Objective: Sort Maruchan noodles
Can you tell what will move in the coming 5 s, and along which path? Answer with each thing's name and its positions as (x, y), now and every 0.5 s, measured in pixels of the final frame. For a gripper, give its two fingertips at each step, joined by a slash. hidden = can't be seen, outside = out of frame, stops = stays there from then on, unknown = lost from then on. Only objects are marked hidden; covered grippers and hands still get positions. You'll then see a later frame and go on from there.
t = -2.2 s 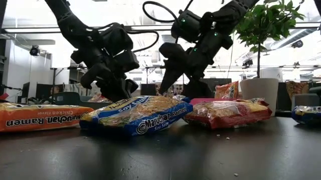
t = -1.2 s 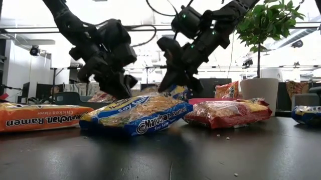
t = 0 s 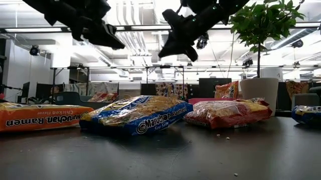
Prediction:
left gripper: (123, 48)/(125, 46) (131, 59)/(132, 56) (134, 76)/(136, 73) (138, 91)/(140, 89) (143, 100)/(145, 99) (144, 100)/(146, 98) (145, 99)/(147, 97) (145, 99)/(148, 97) (142, 103)/(145, 101) (138, 107)/(143, 105) (136, 109)/(142, 107)
right gripper: (158, 55)/(160, 57) (173, 89)/(176, 91) (172, 96)/(175, 97) (175, 95)/(178, 96) (188, 102)/(192, 103) (187, 101)/(193, 103) (187, 99)/(194, 102) (185, 98)/(194, 102) (179, 98)/(190, 105) (173, 97)/(186, 107) (168, 97)/(183, 108)

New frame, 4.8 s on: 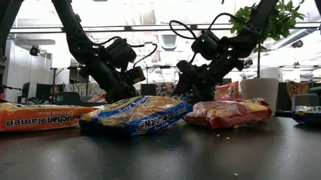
blue soy sauce ramen packet: (175, 103) (175, 103) (173, 103) (171, 95) (163, 78) (160, 77) (161, 85) (163, 94) stops
left gripper: (136, 109)/(142, 107) (136, 109)/(142, 107) (133, 108)/(139, 106) (132, 82)/(136, 80) (129, 46)/(131, 44) (125, 34)/(127, 32) (124, 36)/(126, 34) (122, 37)/(124, 35) (122, 37)/(124, 35) (122, 37)/(124, 35) (122, 51)/(124, 49)
right gripper: (170, 97)/(184, 108) (167, 97)/(182, 108) (166, 97)/(176, 104) (166, 86)/(171, 89) (162, 65)/(165, 68) (160, 64)/(163, 67) (161, 76)/(165, 77) (163, 87)/(167, 88) (162, 80)/(168, 80) (160, 67)/(169, 67) (166, 74)/(172, 75)

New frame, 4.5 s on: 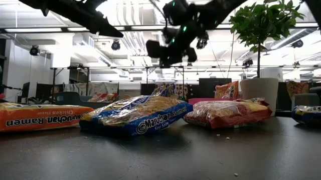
left gripper: (122, 37)/(124, 35) (122, 51)/(124, 49) (122, 65)/(124, 63) (121, 85)/(123, 84) (117, 106)/(120, 105) (117, 107)/(120, 105) (115, 104)/(118, 103) (112, 102)/(115, 100) (109, 104)/(112, 102) (103, 112)/(110, 110) (103, 112)/(110, 110)
right gripper: (160, 67)/(169, 67) (166, 74)/(172, 75) (172, 81)/(176, 82) (172, 81)/(175, 84) (172, 81)/(175, 84) (172, 81)/(175, 84) (172, 82)/(176, 85) (172, 83)/(177, 86) (168, 87)/(178, 91) (158, 95)/(180, 103) (149, 98)/(169, 108)

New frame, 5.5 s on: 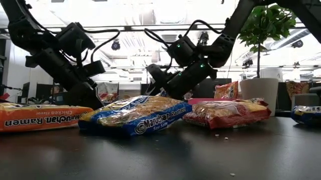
orange chicken ramen packet: hidden hidden hidden hidden (159, 79) (181, 63) (204, 79) (215, 91) (214, 93) stops
left gripper: (102, 112)/(108, 111) (105, 110)/(110, 108) (108, 108)/(112, 106) (112, 92)/(114, 90) (114, 43)/(116, 41) (115, 17)/(117, 15) (117, 12)/(118, 10) stops
right gripper: (142, 98)/(160, 109) (140, 98)/(153, 107) (138, 98)/(146, 105) (142, 93)/(146, 96) (165, 65)/(169, 67) (187, 50)/(191, 52) (203, 69)/(205, 70) (211, 85)/(213, 85) (210, 86)/(212, 86) (210, 84)/(213, 84) (213, 85)/(216, 85)

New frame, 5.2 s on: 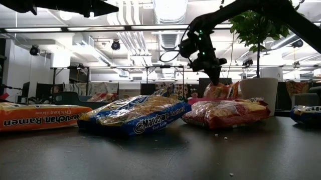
left gripper: (117, 12)/(119, 8) (117, 12)/(119, 8) (117, 12)/(119, 9) (117, 12)/(119, 9) (117, 13)/(119, 9) (117, 13)/(119, 10) (117, 13)/(119, 10) (117, 13)/(119, 10) (117, 14)/(119, 10) (117, 14)/(119, 11) (118, 18)/(120, 15)
right gripper: (215, 86)/(217, 85) (215, 87)/(218, 86) (212, 78)/(215, 77) (204, 56)/(207, 55) (218, 73)/(222, 73) (238, 91)/(242, 91) (245, 103)/(251, 103) (189, 72)/(193, 75) (181, 87)/(184, 90) (182, 102)/(185, 105) (174, 91)/(177, 94)

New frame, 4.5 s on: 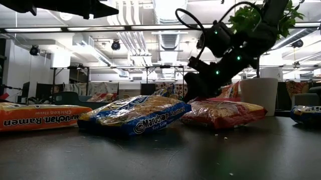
red ramen packet: hidden hidden hidden hidden hidden hidden hidden (183, 107) (172, 96) hidden hidden
left gripper: (117, 14)/(119, 10) (118, 17)/(120, 15) (125, 31)/(128, 28) (139, 53)/(142, 50) (153, 76)/(157, 71) (161, 92)/(166, 87) (167, 103)/(171, 99) (169, 107)/(171, 104) (165, 85)/(167, 83) (152, 54)/(154, 51) (134, 55)/(136, 52)
right gripper: (182, 102)/(186, 105) (175, 92)/(178, 95) (177, 92)/(181, 95) (188, 101)/(193, 104) (199, 109)/(205, 112) (200, 110)/(206, 113) (199, 110)/(205, 113) (196, 105)/(202, 108) (192, 83)/(196, 86) (189, 68)/(192, 71) (182, 76)/(185, 80)

